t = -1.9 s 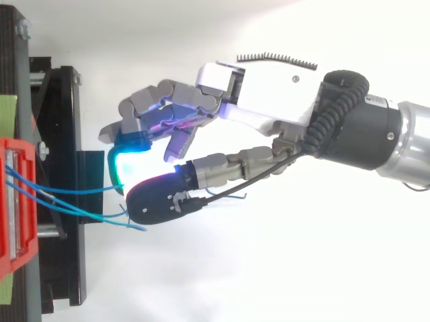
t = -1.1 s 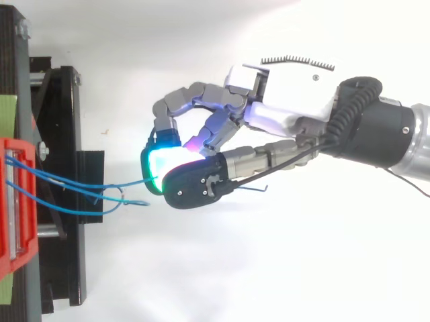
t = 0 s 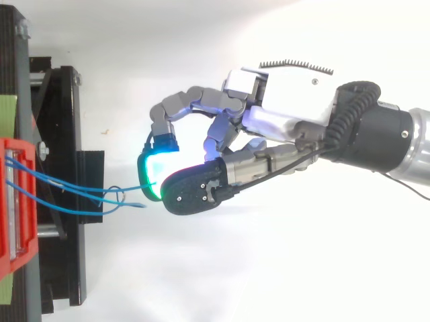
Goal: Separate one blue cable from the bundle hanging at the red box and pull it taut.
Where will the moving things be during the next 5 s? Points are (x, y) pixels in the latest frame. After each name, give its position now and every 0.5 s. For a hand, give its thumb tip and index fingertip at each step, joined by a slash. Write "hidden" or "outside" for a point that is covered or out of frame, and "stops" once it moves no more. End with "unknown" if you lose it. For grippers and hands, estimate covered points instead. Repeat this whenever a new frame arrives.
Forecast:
long blue cable: (140, 187) (139, 192) (138, 192) (137, 192) (137, 194) stops
robot's hand: (228, 192) (235, 174) (232, 162) (231, 163) (231, 164) stops

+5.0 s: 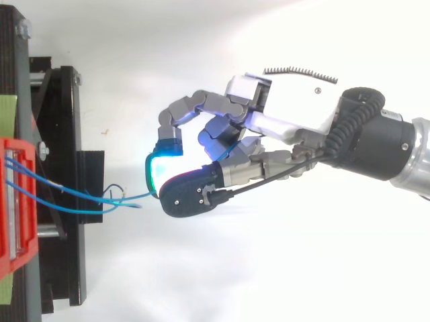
long blue cable: (137, 197) (137, 198) (137, 199) (137, 198) (137, 198) (137, 200) (136, 191) (137, 187) (139, 180) (139, 180) (139, 183)
five-fingered robot hand: (163, 197)/(160, 193) (163, 199)/(160, 193) (163, 200)/(160, 193) (164, 200)/(161, 193) (164, 199)/(162, 192) (167, 200)/(161, 192) (170, 202)/(161, 193) (165, 196)/(161, 194) (164, 188)/(161, 194) (162, 185)/(160, 194) (159, 184)/(159, 194)

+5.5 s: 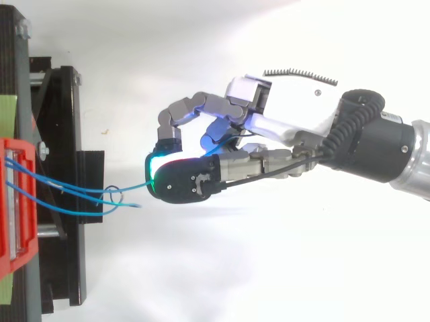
long blue cable: (138, 187) (138, 189) (137, 196) (137, 202) (142, 220) (148, 237) (154, 245) (160, 205) (160, 194) stops
blue cable with white band: (79, 195) (78, 195) (77, 196) (76, 198) (77, 206) (78, 213) (82, 216) (95, 193) (96, 185) stops
blue cable with curled end: (78, 213) (78, 213) (78, 213) (78, 213) (79, 223) (79, 232) (80, 237) (81, 230) stops
five-fingered robot hand: (157, 182)/(159, 193) (156, 189)/(160, 196) (156, 196)/(160, 201) (156, 204)/(159, 207) (173, 225)/(175, 224) (191, 246)/(191, 242) (209, 254)/(207, 249) (224, 201)/(220, 210) (224, 187)/(220, 198) stops

